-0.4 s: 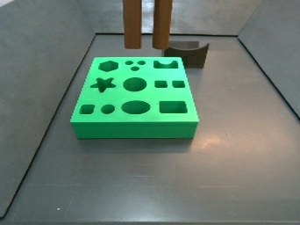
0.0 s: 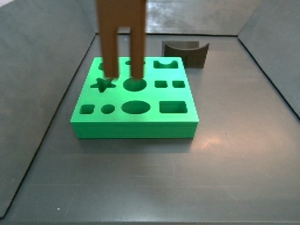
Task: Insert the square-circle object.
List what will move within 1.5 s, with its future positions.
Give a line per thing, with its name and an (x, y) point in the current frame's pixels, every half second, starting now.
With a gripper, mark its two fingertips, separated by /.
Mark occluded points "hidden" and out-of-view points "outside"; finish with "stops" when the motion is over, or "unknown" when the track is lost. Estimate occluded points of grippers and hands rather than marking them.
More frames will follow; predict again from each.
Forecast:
brown two-pronged square-circle peg: (123, 23) (95, 57) (93, 65) (91, 73)
robot gripper: outside (68, 44)/(120, 46) (68, 55)/(117, 57) (68, 66)/(115, 68)

